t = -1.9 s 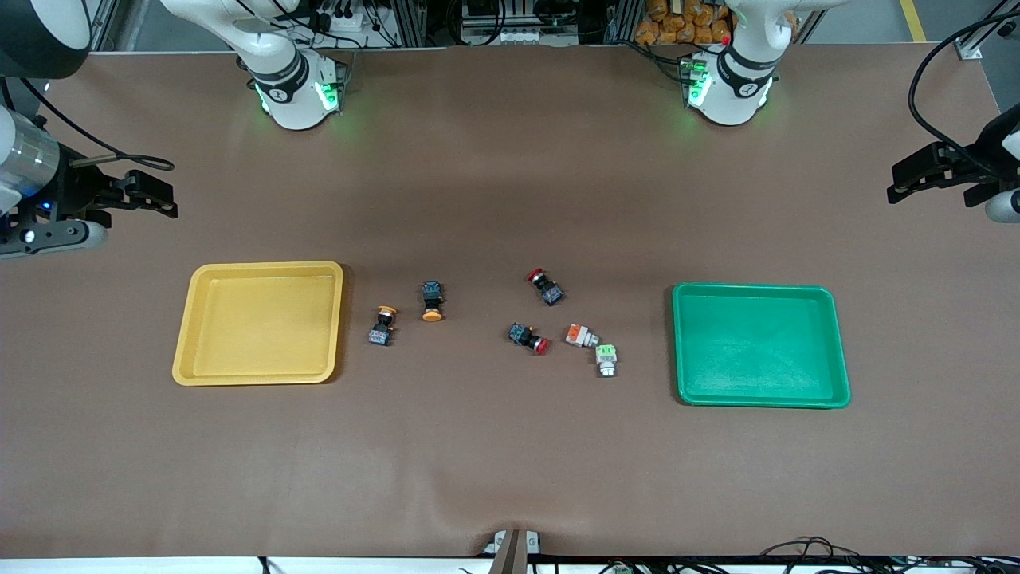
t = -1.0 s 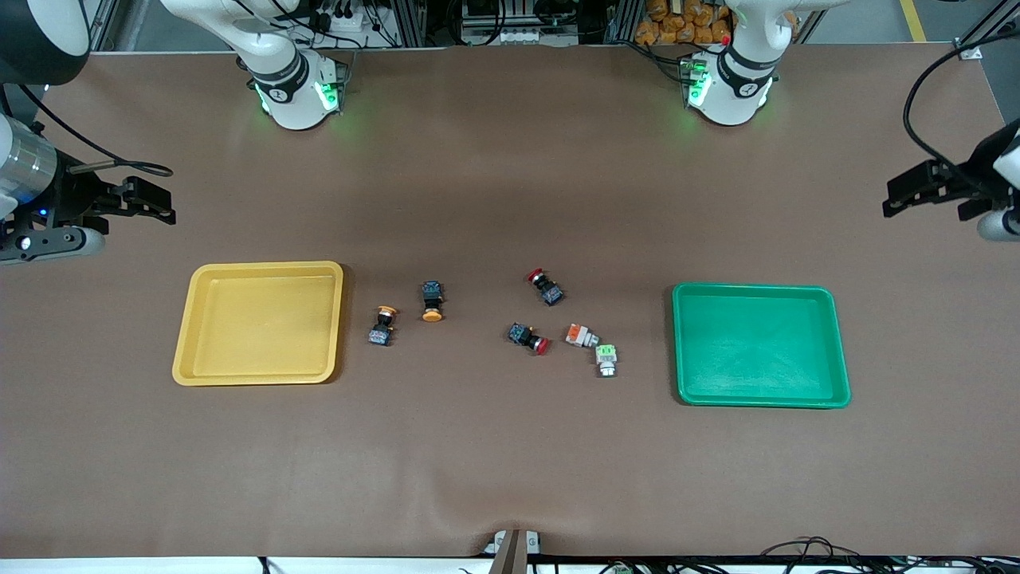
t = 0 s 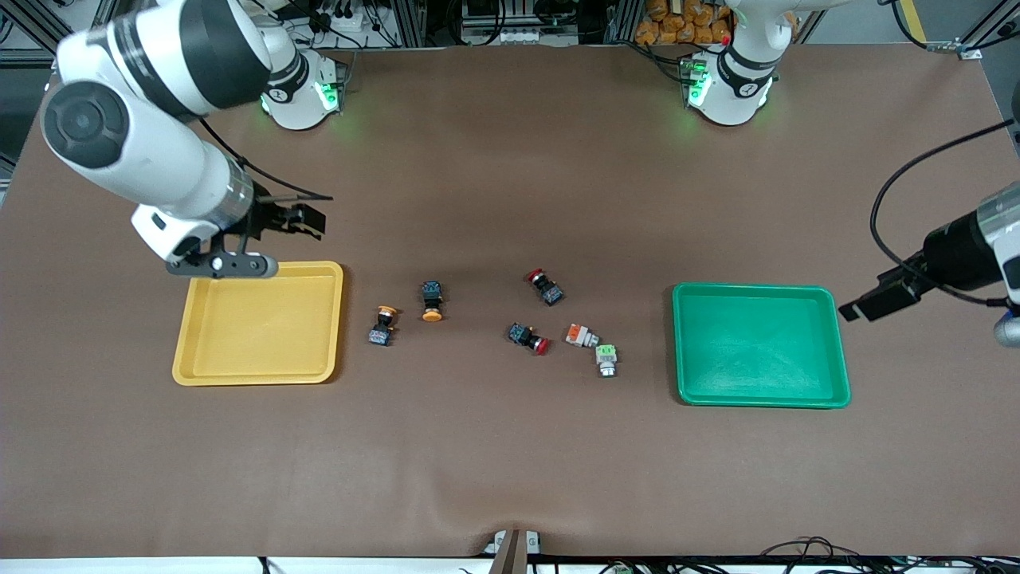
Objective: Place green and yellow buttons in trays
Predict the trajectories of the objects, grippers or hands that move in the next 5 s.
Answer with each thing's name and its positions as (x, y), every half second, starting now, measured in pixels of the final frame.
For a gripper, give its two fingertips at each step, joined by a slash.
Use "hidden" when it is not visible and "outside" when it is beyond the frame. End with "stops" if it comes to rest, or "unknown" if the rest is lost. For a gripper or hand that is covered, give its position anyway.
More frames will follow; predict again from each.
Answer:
yellow button with black body: (382, 325) (382, 325) (382, 325) (382, 325) (382, 325) (382, 325) (365, 318) (329, 312) (235, 323) (220, 324) (240, 332)
white and green button: (606, 360) (606, 360) (606, 360) (606, 360) hidden hidden hidden (761, 369) (781, 340) stops
robot's left gripper: (847, 315)/(881, 285) (768, 357)/(800, 324) (649, 377)/(689, 355) (603, 368)/(643, 354) (587, 369)/(627, 358) (595, 366)/(613, 362) (620, 377)/(639, 371) (757, 380)/(774, 368) (774, 346)/(790, 336) (778, 343)/(804, 328) (722, 347)/(766, 324)
robot's right gripper: (262, 234)/(318, 234) (327, 297)/(375, 297) (342, 324)/(386, 324) (353, 339)/(396, 340) (367, 336)/(408, 334) (371, 336)/(404, 334) (376, 337)/(393, 336) (331, 325)/(350, 322) (248, 339)/(267, 333) (233, 337)/(251, 329) (246, 347)/(263, 339)

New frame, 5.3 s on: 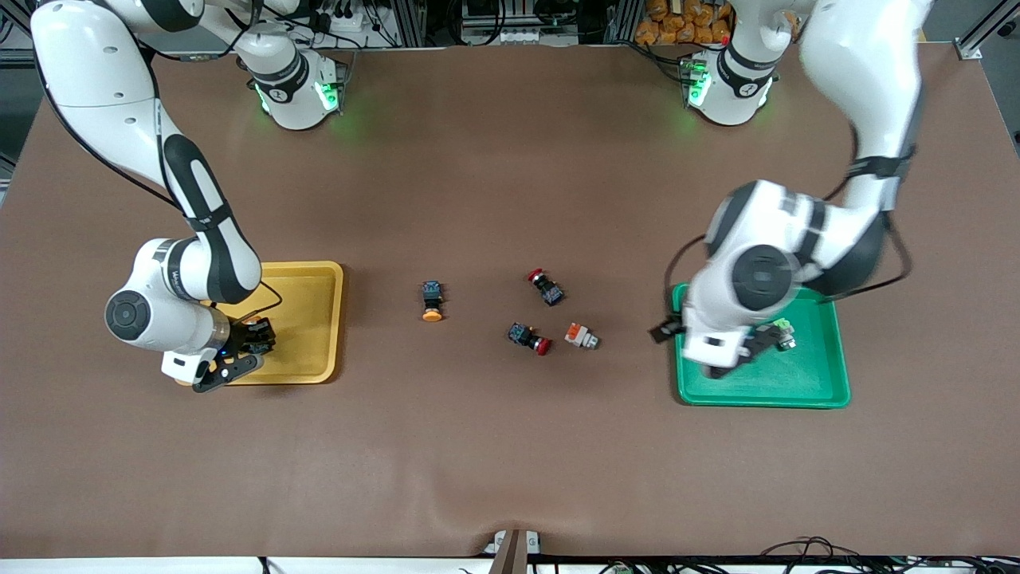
yellow button with blue-black body: (432, 300) (432, 300) (432, 300) (432, 300) (432, 300) (432, 300) (432, 300) (432, 300) (428, 299) (400, 297) (332, 301)
white and orange button: (582, 336) (582, 336) (582, 336) hidden hidden hidden hidden (746, 358) (735, 348) (722, 348) (722, 348)
robot's left gripper: (664, 331)/(705, 305) (606, 328)/(639, 298) (584, 347)/(606, 311) (575, 352)/(593, 316) (576, 348)/(585, 328) (590, 365)/(597, 348) (688, 386)/(699, 369) (749, 367)/(766, 355) (723, 359)/(750, 343) (737, 361)/(783, 345) (736, 329)/(786, 319)
robot's right gripper: (254, 349)/(271, 340) (243, 353)/(279, 335) (232, 341)/(271, 322) (295, 318)/(338, 307) (387, 294)/(430, 290) (411, 288)/(452, 285) (412, 296)/(452, 294) (420, 301)/(450, 300) (425, 302)/(444, 301) (397, 293)/(417, 292) (324, 301)/(344, 296)

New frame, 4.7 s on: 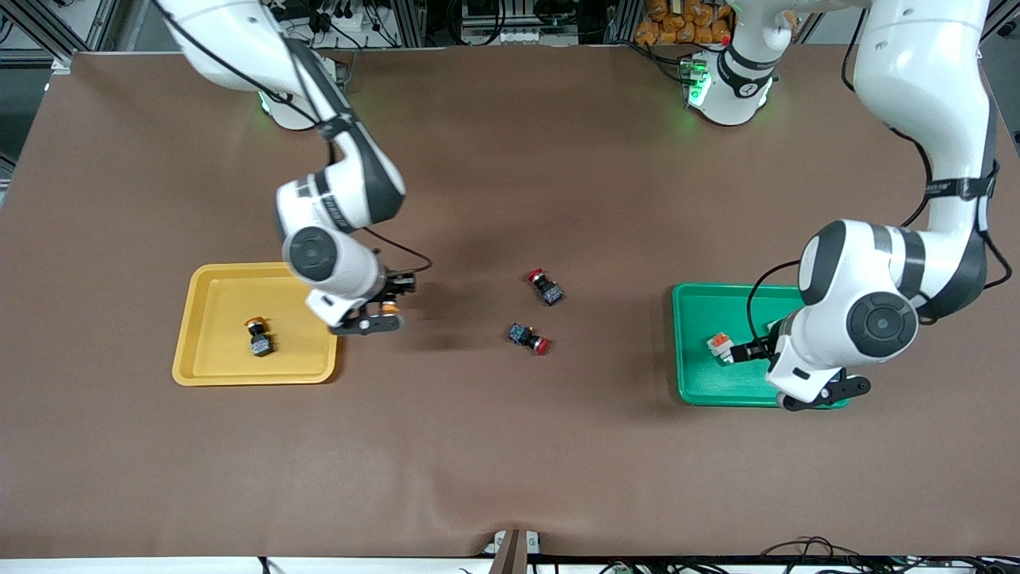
yellow button with blue-black body: (387, 297) (310, 304) (285, 312) (296, 322) (300, 327) stops
robot's left gripper: (743, 353)/(791, 339) (745, 320)/(796, 311) (810, 300)/(869, 298) (846, 245)/(913, 242) (853, 239)/(919, 235) (865, 235)/(932, 236) (835, 218)/(902, 213) (862, 218)/(928, 210) (857, 216)/(924, 209) (847, 209)/(916, 211) (852, 208)/(920, 210)
robot's right gripper: (380, 292)/(400, 290) (301, 305)/(321, 300) (284, 316)/(304, 309) (295, 330)/(314, 322) (296, 336)/(315, 328) (281, 341)/(319, 323) (232, 329)/(277, 308) (167, 272)/(222, 253) (91, 223)/(150, 208) (102, 220)/(162, 202) (113, 209)/(173, 193)

